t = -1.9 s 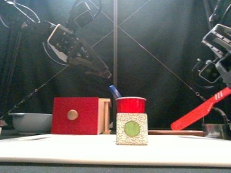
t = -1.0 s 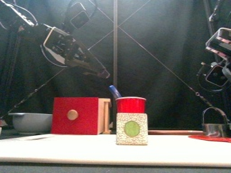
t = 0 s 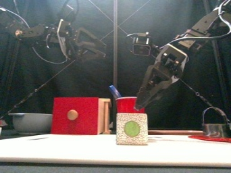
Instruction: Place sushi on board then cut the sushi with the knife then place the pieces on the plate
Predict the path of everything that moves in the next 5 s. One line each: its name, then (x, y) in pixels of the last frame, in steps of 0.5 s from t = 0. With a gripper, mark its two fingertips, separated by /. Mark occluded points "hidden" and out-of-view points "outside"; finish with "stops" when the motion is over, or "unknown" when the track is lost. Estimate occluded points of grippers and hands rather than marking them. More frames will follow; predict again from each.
sushi piece with red centre: hidden hidden hidden (165, 116) (162, 126) stops
sushi piece with green centre: hidden hidden hidden hidden hidden hidden hidden hidden (173, 110) (172, 117) (171, 125)
left gripper: (106, 46)/(105, 56) (104, 48)/(103, 58) (102, 51)/(101, 60) (101, 53)/(100, 62) (101, 53)/(100, 62) (101, 53)/(100, 63) (100, 54)/(100, 63) (100, 56)/(99, 65) (99, 56)/(99, 65) (100, 58)/(99, 67) (100, 60)/(99, 69)
right gripper: (136, 109)/(141, 110) (147, 109)/(152, 110) (158, 109)/(162, 110) (166, 115)/(169, 115) (160, 120)/(168, 120) (150, 109)/(156, 108) (135, 116)/(143, 115) (134, 122)/(140, 121) (157, 115)/(161, 114) (172, 116)/(176, 115) (164, 122)/(169, 121)

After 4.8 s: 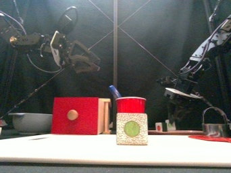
sushi piece with red centre: hidden hidden hidden hidden hidden (162, 111) (186, 117) (183, 125) (184, 127) stops
right gripper: (171, 124)/(175, 123) (154, 118)/(160, 117) (137, 112)/(144, 111) (128, 113)/(135, 112) (134, 119)/(139, 117) (160, 108)/(164, 107) (184, 115)/(188, 114) (181, 123)/(187, 122) (170, 120)/(179, 119) (148, 110)/(155, 110) (130, 111)/(138, 111)

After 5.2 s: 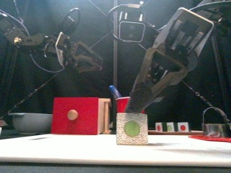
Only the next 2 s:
sushi piece with green centre: (132, 129) (133, 127) (178, 106) (186, 116) (193, 125)
right gripper: (126, 117)/(135, 116) (131, 123)/(135, 121) (177, 105)/(181, 104) (184, 114)/(188, 113) (190, 124)/(195, 123)

